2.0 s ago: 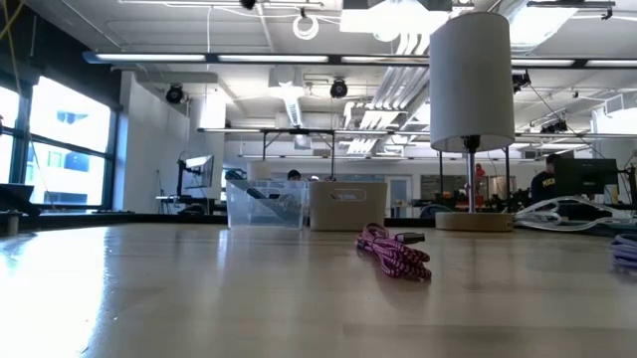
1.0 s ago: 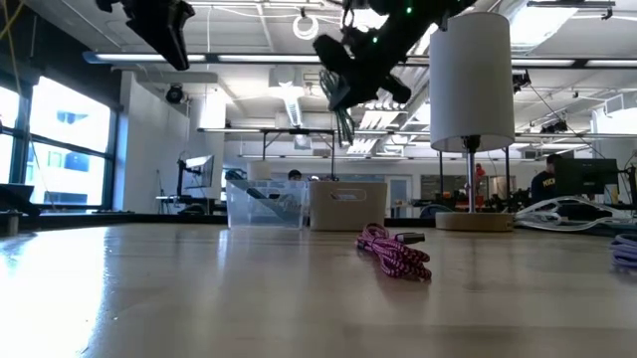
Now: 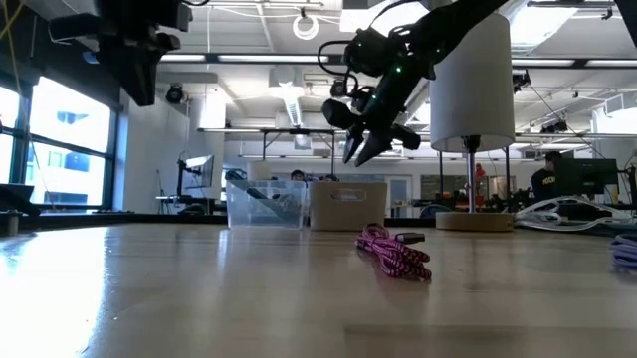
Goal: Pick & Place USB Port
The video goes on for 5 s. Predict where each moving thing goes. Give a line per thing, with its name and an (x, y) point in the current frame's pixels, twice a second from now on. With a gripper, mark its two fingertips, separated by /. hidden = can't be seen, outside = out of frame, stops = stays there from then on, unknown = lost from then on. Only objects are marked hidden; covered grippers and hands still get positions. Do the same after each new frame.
purple cable bundle: (628, 252) (628, 252) (628, 252) (628, 252) (628, 252) (628, 252) (628, 252) (628, 252) (622, 251) (528, 188) (369, 86)
robot's left gripper: (151, 104)/(146, 105) (149, 108)/(142, 108) (160, 105)/(154, 106) (182, 99)/(176, 99) (191, 98)/(186, 99) (191, 98)/(186, 98) (190, 97)/(184, 97) (190, 97)/(184, 98) (190, 97)/(184, 97) (192, 91)/(186, 90) (188, 86)/(181, 85)
robot's right gripper: (344, 160)/(354, 163) (298, 116)/(307, 131) (429, 56)/(444, 89) (619, 69)/outside outside outside outside outside outside (532, 205)/(534, 206) (355, 74)/(356, 75)

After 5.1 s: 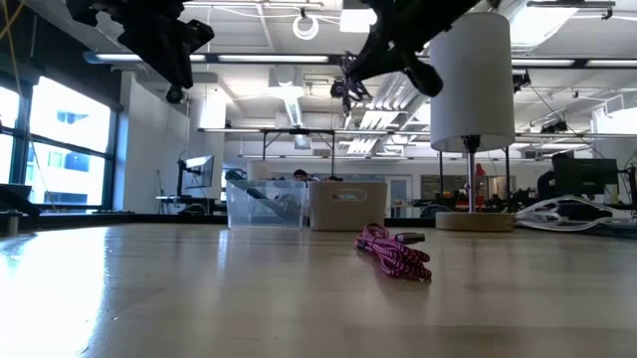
purple cable bundle: (352, 82) (351, 133) (353, 157) (359, 164) (351, 174) (350, 192) stops
robot's left gripper: (189, 86)/(183, 85) (186, 94)/(180, 95) (184, 96)/(177, 97) (136, 108)/(127, 108) (144, 105)/(135, 106) (143, 105)/(134, 105) (139, 105)/(130, 104) (148, 101)/(139, 101) (155, 93)/(147, 92) (159, 51)/(152, 48) (149, 45)/(140, 42)
robot's right gripper: (348, 76)/(349, 77) (348, 133)/(349, 133) (350, 155)/(350, 156) (356, 161)/(357, 162) (347, 152)/(358, 160) (308, 90)/(315, 110) outside/(328, 27) outside/(352, 13) outside outside (412, 4)/(412, 4)

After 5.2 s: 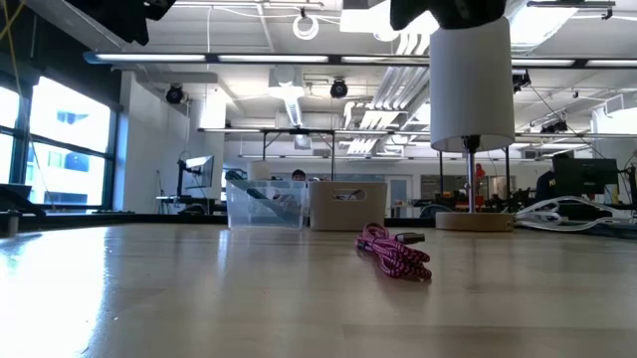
robot's left gripper: (146, 43)/(136, 40) (144, 41)/(132, 39) (146, 42)/(135, 40) (131, 81)/(120, 80) (135, 72)/(124, 70) (133, 63)/(122, 61) (129, 60)/(118, 58) (119, 57)/(106, 55) (106, 47)/(91, 42) outside outside
robot's right gripper: (399, 25)/(399, 25) (382, 88)/(382, 88) (391, 132)/(391, 132) (373, 125)/(380, 131) (366, 139)/(405, 160) (358, 147)/(410, 167) (332, 207)/(395, 224) (347, 262)/(407, 267) (402, 304)/(406, 304) (376, 232)/(379, 233) outside

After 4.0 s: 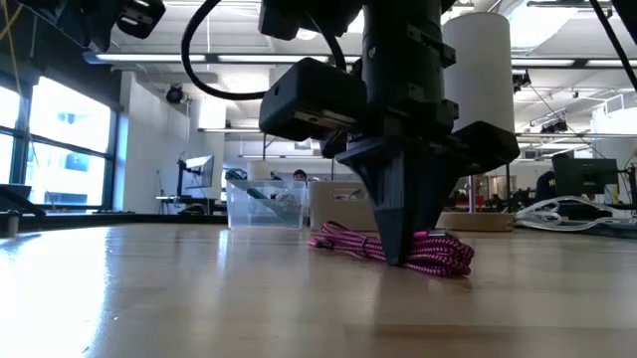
pink braided cable bundle: (394, 250) hidden hidden hidden hidden hidden hidden hidden hidden (208, 38) (218, 101)
robot's left gripper: (106, 47)/(91, 42) outside outside outside outside outside outside outside outside (221, 34)/(221, 35) (225, 109)/(224, 110)
robot's right gripper: (402, 304)/(406, 304) (376, 232)/(379, 233) outside outside outside outside outside outside outside outside/(326, 6) outside/(335, 13)

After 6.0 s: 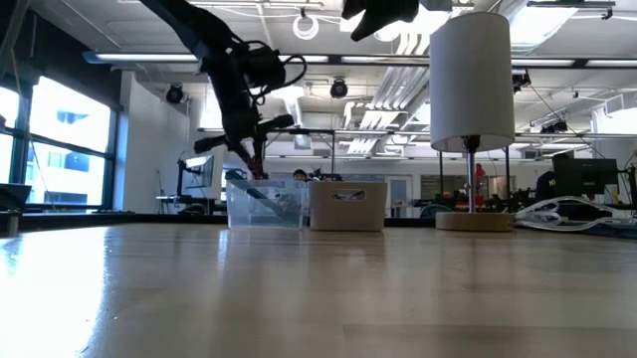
pink braided cable bundle: (259, 168) (279, 198) (286, 203) stops
robot's left gripper: (260, 174)/(258, 175) (275, 175)/(265, 180) (261, 153)/(249, 159) (231, 32)/(218, 37) outside outside outside outside outside outside outside
robot's right gripper: (346, 19)/(355, 38) (347, 23)/(355, 41) (345, 21)/(354, 40) (346, 13)/(352, 34) outside/(350, 12) outside outside outside outside outside outside

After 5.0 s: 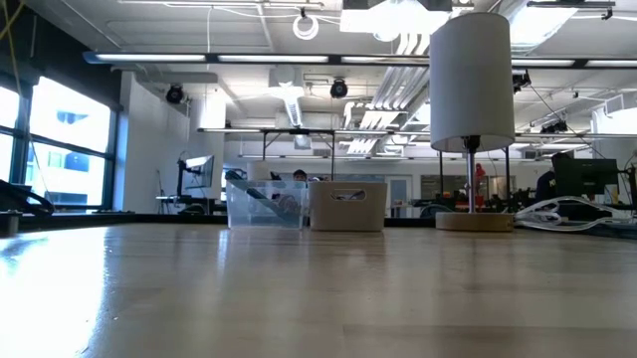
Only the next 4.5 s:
dark teal cable bundle: hidden hidden (171, 10) (237, 45) (275, 105) (272, 148) (265, 172) (263, 191) stops
robot's left gripper: outside outside outside (261, 29)/(262, 28) (279, 105)/(280, 104) (277, 148)/(278, 147) (273, 163)/(274, 162) (271, 185)/(279, 178) (300, 94)/(299, 82) outside

